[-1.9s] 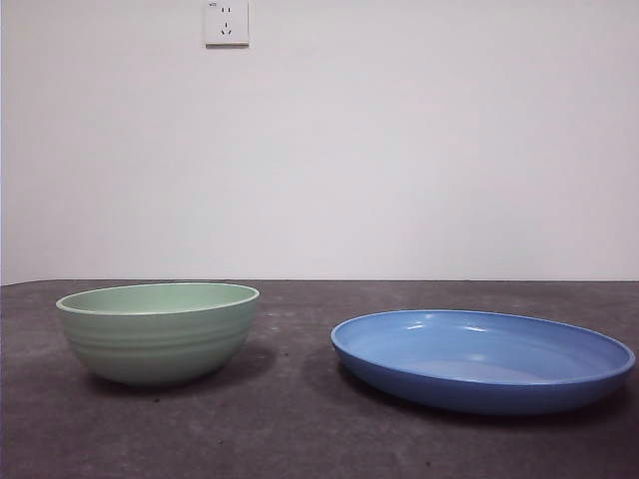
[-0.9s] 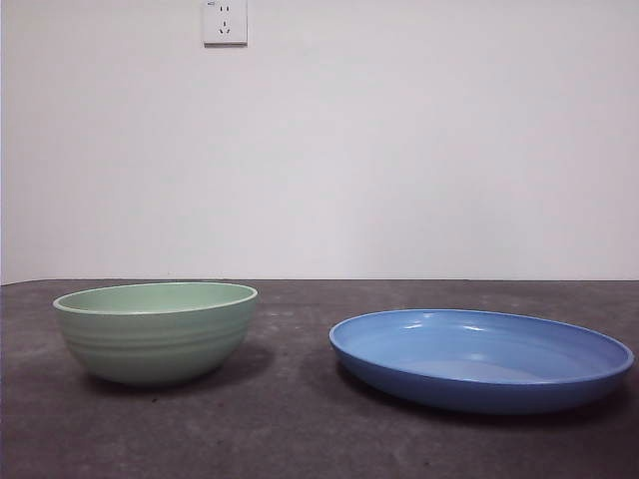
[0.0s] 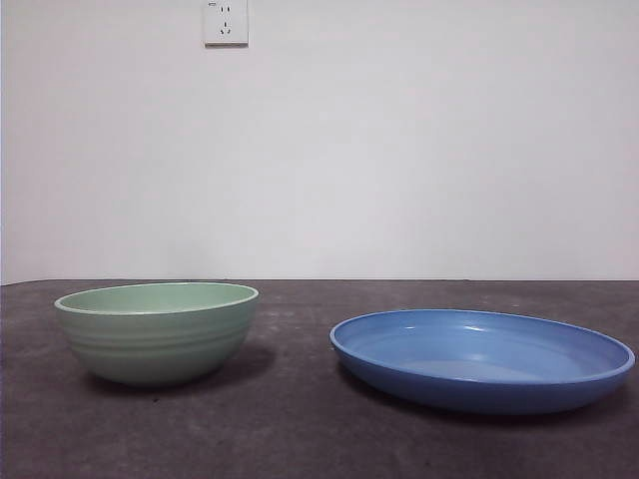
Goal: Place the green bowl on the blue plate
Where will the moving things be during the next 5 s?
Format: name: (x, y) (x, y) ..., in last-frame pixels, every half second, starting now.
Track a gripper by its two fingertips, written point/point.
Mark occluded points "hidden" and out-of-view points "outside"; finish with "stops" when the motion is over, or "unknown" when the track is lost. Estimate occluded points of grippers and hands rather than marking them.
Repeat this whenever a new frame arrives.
green bowl: (157, 333) (157, 333) (157, 333) (157, 333) (157, 333) (157, 333) (157, 333) (157, 333) (157, 333) (157, 333) (153, 314)
left gripper: outside outside outside (77, 37)/(145, 0) (71, 46)/(143, 0) (62, 53)/(137, 1) (35, 130)/(122, 66) (48, 251)/(141, 199) (46, 320)/(143, 279) (66, 328)/(109, 310) (70, 305)/(85, 303)
right gripper: outside outside outside (544, 0)/(608, 9) (561, 0)/(632, 36) stops

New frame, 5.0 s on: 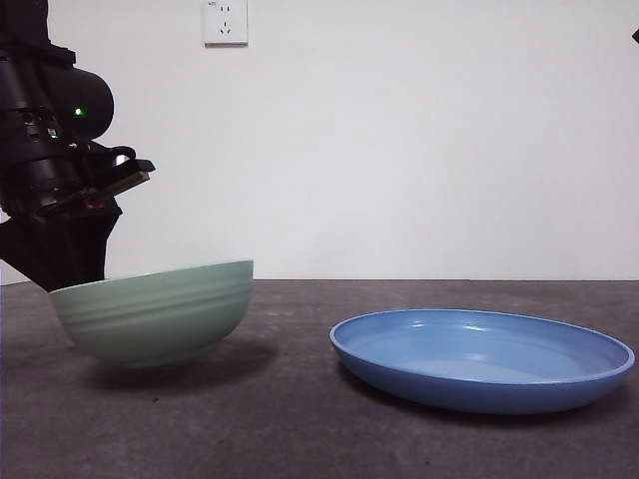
green bowl: (153, 313) (260, 247) (435, 284) (463, 317) (467, 326) stops
left gripper: (70, 304)/(84, 302) (183, 228)/(195, 226) (352, 267)/(362, 264) (372, 294)/(392, 292) (363, 299)/(422, 294) (303, 107)/(391, 61) outside outside outside outside outside
right gripper: (561, 0)/(633, 37) (561, 0)/(633, 37) (561, 0)/(633, 37) (561, 0)/(633, 37) (561, 0)/(633, 37) (561, 0)/(633, 37) (561, 0)/(633, 37) (561, 0)/(633, 37) (561, 0)/(633, 37) outside (549, 145)/(637, 208)

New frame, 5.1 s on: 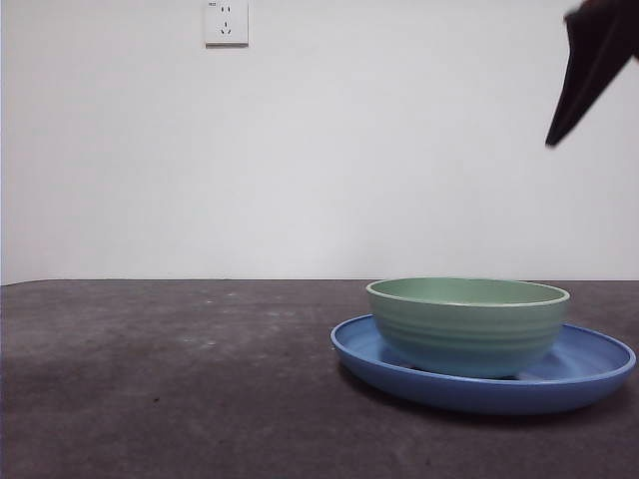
green bowl: (467, 327) (467, 327) (467, 327) (459, 326) (453, 325) (406, 291) (313, 278) (271, 321) (279, 329) stops
blue plate: (482, 361) (482, 361) (482, 361) (474, 360) (468, 359) (419, 323) (319, 315) (279, 358) (285, 364) stops
right gripper: (549, 145)/(637, 208) (542, 248)/(629, 304) (562, 311)/(605, 337) (562, 341)/(580, 351) (559, 349)/(568, 353) (510, 313)/(519, 316) (424, 299)/(432, 303) (391, 340)/(399, 344) (390, 337)/(408, 344) (384, 236)/(437, 264) (403, 79)/(490, 136)

